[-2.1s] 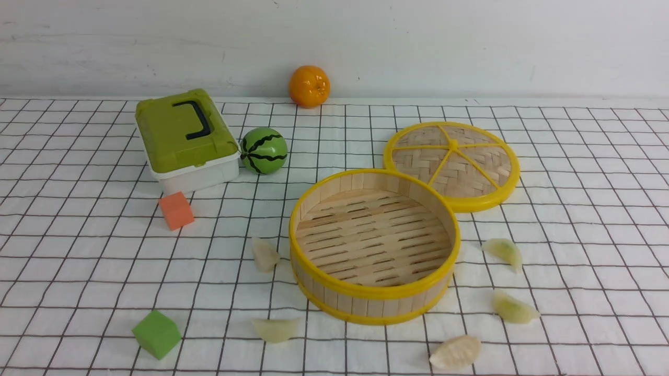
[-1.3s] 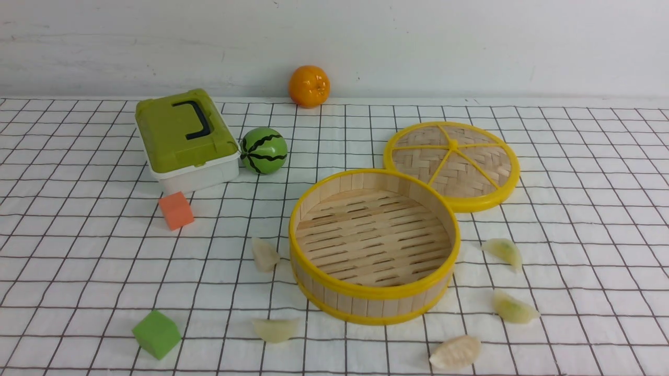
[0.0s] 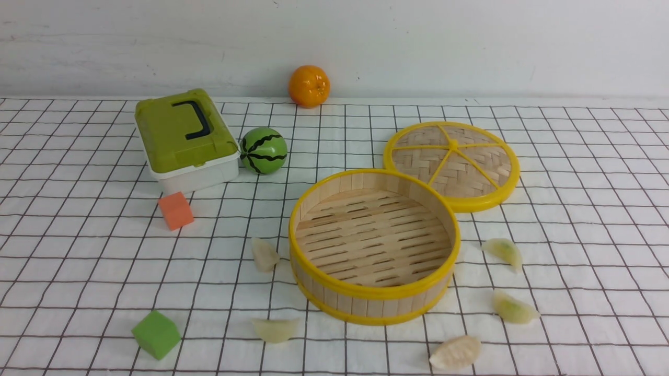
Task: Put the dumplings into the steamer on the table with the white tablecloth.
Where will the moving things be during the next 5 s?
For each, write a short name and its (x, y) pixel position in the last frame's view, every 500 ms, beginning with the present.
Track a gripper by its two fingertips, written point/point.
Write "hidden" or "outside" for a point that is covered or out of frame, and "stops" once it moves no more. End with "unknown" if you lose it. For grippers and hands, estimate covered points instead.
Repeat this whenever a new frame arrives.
white dumpling: (266, 254) (266, 254) (266, 254) (266, 254) (266, 254) (266, 254) (264, 236) (259, 191) hidden (389, 212) (389, 219)
robot's left gripper: outside (37, 373)/(19, 352) (27, 351)/(19, 333) (32, 330)/(32, 330) (157, 252)/(190, 255) (221, 245)/(269, 236) (244, 268)/(279, 261) (244, 211)/(267, 208) (382, 199)/(407, 202) (386, 222)/(407, 225) (360, 121)/(404, 127)
robot's right gripper: outside outside outside (641, 292)/(641, 292) (572, 346)/(573, 345) (575, 352)/(577, 350) (575, 349)/(577, 347) (575, 348)/(577, 346) (602, 368)/(605, 365) (667, 372)/outside outside

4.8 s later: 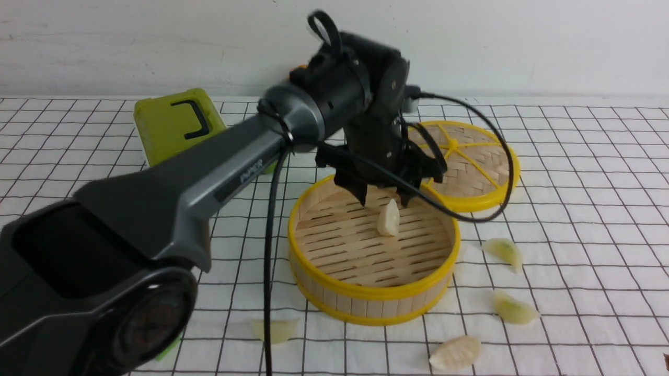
pale green dumpling: (275, 330) (275, 330) (275, 330) hidden hidden hidden (350, 218) (350, 212) (353, 208) stops
robot's left gripper: (371, 195)/(409, 200) (257, 140)/(301, 153) (224, 304)/(248, 335) (275, 316)/(289, 349) (276, 318)/(287, 337) (346, 169)/(368, 174) (348, 216)/(367, 219) (328, 183)/(364, 191) (234, 164)/(240, 166) (127, 363)/(127, 363) outside
robot's right gripper: outside (668, 364)/outside (657, 351)/(664, 345) (656, 358)/(663, 351) (656, 358)/(663, 351) (652, 343)/(659, 336) (656, 353)/(664, 345) (659, 337)/(668, 329) (580, 341)/(583, 337) (512, 335)/(512, 335) outside/(472, 334)

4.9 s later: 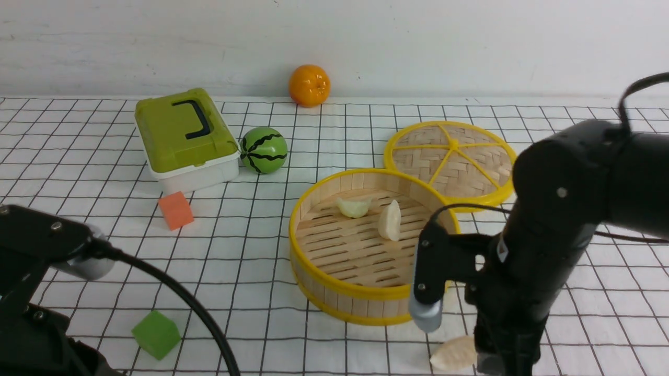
white dumpling: (456, 352) (447, 320) (439, 288) (379, 239) (355, 246) stops
pale green dumpling: hidden hidden (514, 307) (514, 307) (514, 307) (514, 307) (516, 309) (513, 286) (443, 247) (395, 247) (393, 257)
robot's right gripper: (487, 369)/(486, 338) outside/(448, 345) (445, 305)/(449, 284) (352, 234)/(369, 225) (340, 258)/(369, 244) (451, 229)/(483, 208) (505, 321)/(529, 296) (504, 320)/(514, 308) (399, 224)/(412, 213) (382, 259)/(397, 250) (419, 214)/(454, 195)

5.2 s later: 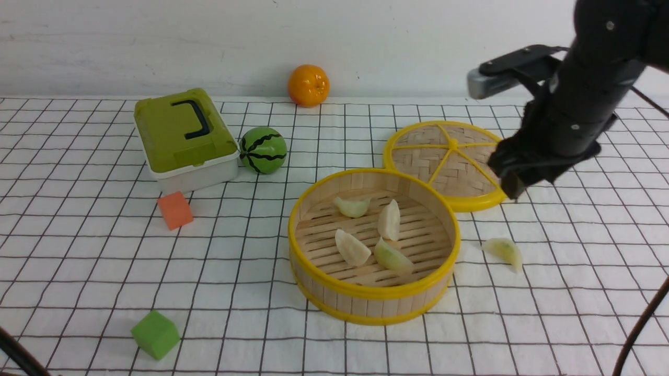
pale green dumpling: (504, 253) (506, 253) (509, 255) (468, 239) (421, 232) (419, 236) stops
robot's right gripper: (497, 192)/(532, 177) (494, 250)/(519, 236) (497, 255)/(507, 249) (425, 183)/(436, 175) (408, 234)/(422, 226) (410, 211)/(428, 202) (451, 149)/(451, 149) (604, 177)/(605, 175) (629, 220)/(632, 217) outside outside

